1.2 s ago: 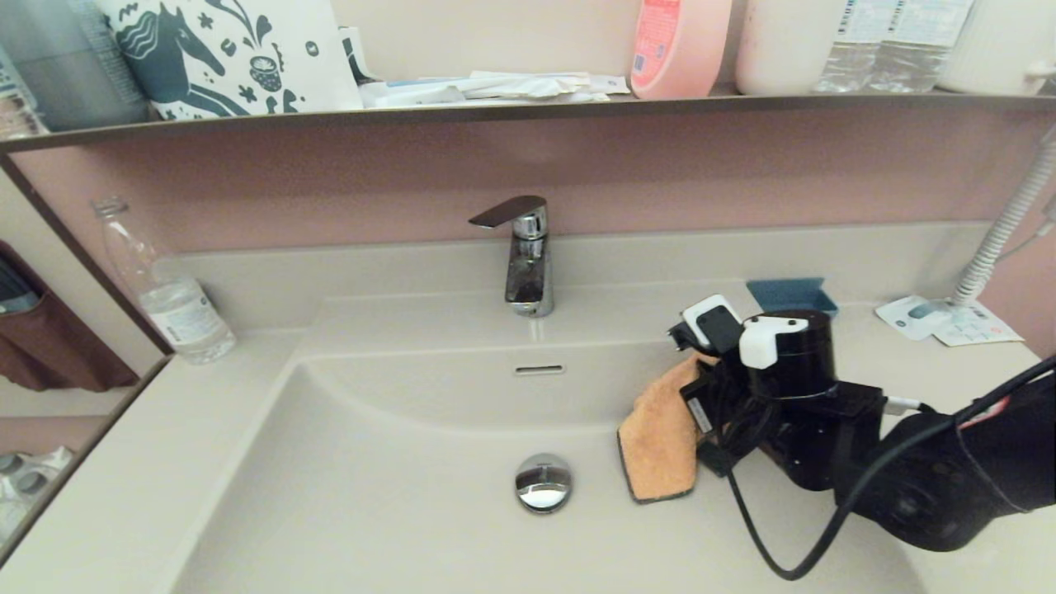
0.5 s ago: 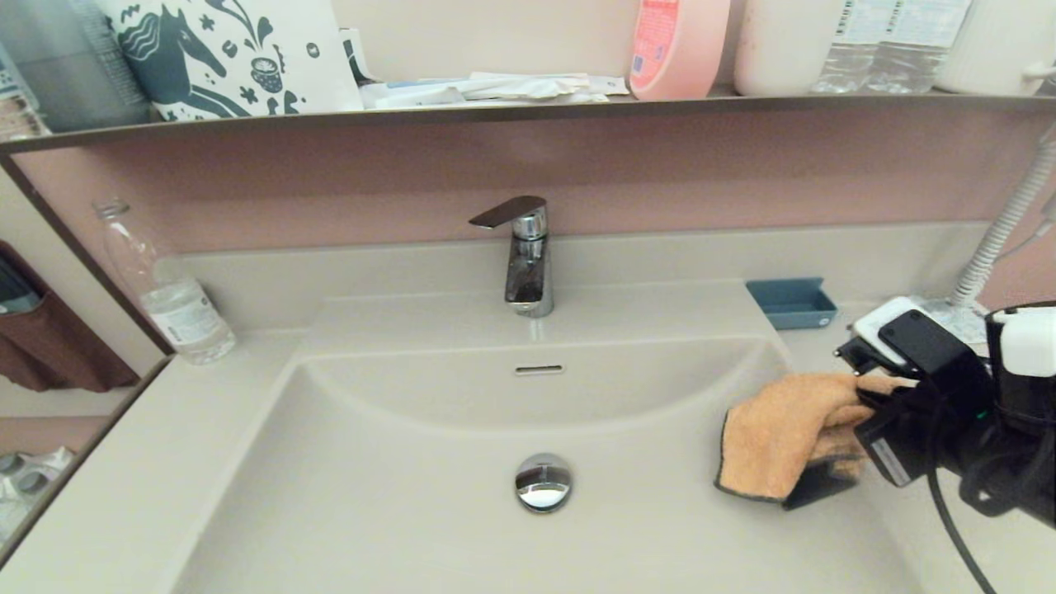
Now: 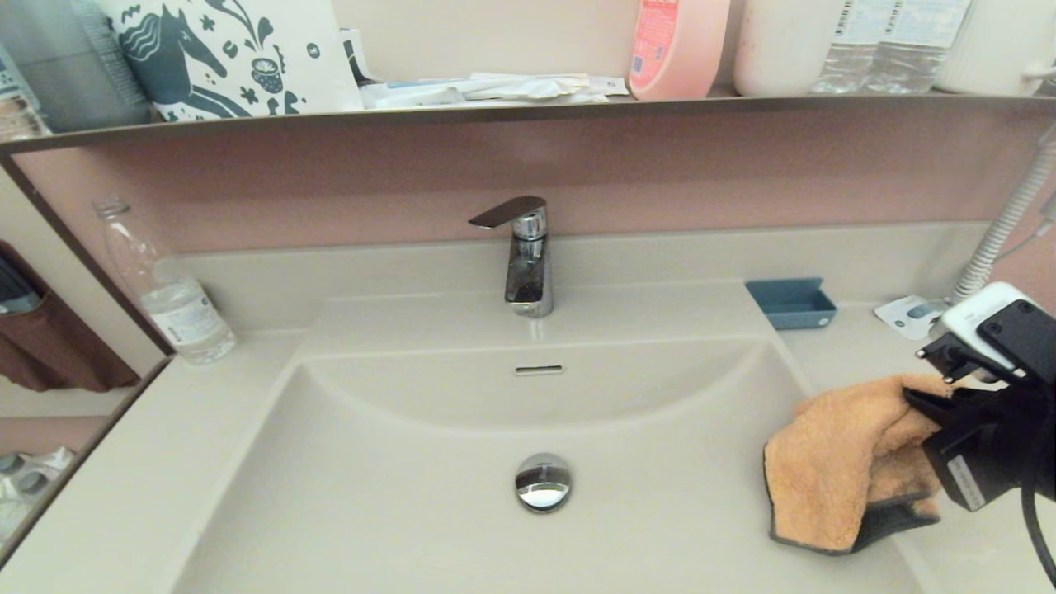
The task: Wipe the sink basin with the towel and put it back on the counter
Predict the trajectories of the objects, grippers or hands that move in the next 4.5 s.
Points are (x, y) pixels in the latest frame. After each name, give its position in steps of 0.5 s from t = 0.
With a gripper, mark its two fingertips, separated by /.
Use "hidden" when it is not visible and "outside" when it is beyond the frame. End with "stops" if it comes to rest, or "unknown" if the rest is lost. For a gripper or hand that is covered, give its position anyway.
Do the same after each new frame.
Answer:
orange towel: (856, 460) (1002, 405) (1016, 406) (1021, 411) (1023, 414) (1021, 421) stops
robot's right gripper: (900, 382)/(901, 381) outside outside outside outside outside outside outside outside outside

